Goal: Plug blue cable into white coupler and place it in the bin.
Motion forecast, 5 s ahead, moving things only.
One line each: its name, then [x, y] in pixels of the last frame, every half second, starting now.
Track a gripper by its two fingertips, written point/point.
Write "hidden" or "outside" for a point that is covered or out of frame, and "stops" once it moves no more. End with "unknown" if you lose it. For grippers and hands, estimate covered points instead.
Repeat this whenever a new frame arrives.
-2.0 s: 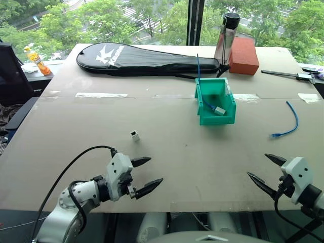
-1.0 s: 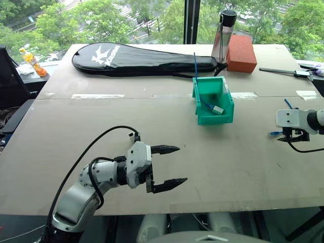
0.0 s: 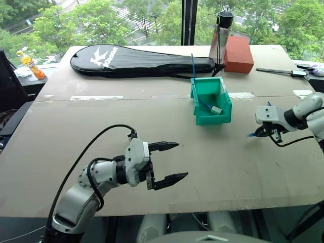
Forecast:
blue network cable: [270, 123] [224, 135] [221, 138] [222, 138] [224, 138] [229, 134] [241, 117] [239, 114] [239, 111] [240, 108] [237, 107]
left gripper: [179, 144]/[189, 173] [169, 145]/[179, 171] [169, 141]/[179, 166] [185, 139]/[192, 161] [196, 141]/[201, 156] [202, 142]/[204, 146] [208, 124]/[210, 130] [202, 121]/[205, 128] [175, 117]/[182, 127] [148, 114]/[160, 127] [128, 117]/[142, 131]
right gripper: [256, 133]/[255, 136] [211, 144]/[211, 148] [202, 130]/[202, 153] [238, 142]/[230, 166] [255, 147]/[242, 170] [248, 142]/[235, 159] [215, 120]/[216, 126] [207, 116]/[208, 124] [208, 116]/[209, 124] [209, 116]/[210, 123] [206, 118]/[208, 124]

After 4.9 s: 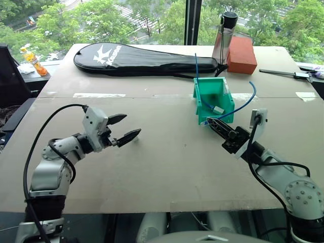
blue network cable: [237, 107] [236, 106] [243, 101] [244, 96] [215, 94] [188, 108] [180, 113] [178, 116] [174, 116] [176, 72] [198, 57]
white coupler: [134, 136] [135, 136] [156, 131] [184, 133] [196, 145] [194, 146] [193, 146] [193, 146] [194, 144] [202, 106] [217, 91]
left gripper: [127, 115]/[141, 129] [130, 127]/[143, 141] [156, 127]/[163, 136] [186, 132]/[189, 138] [198, 144]/[199, 149] [196, 145]/[197, 151] [195, 145]/[197, 151] [195, 146]/[197, 151] [195, 144]/[198, 149] [205, 106]/[208, 111] [221, 87]/[223, 91]
right gripper: [207, 117]/[209, 124] [205, 119]/[207, 125] [211, 118]/[214, 124] [216, 120]/[218, 126] [207, 127]/[206, 132] [194, 136]/[195, 141] [192, 139]/[193, 144] [190, 140]/[191, 146] [193, 125]/[191, 143] [232, 115]/[220, 133] [262, 130]/[242, 142]

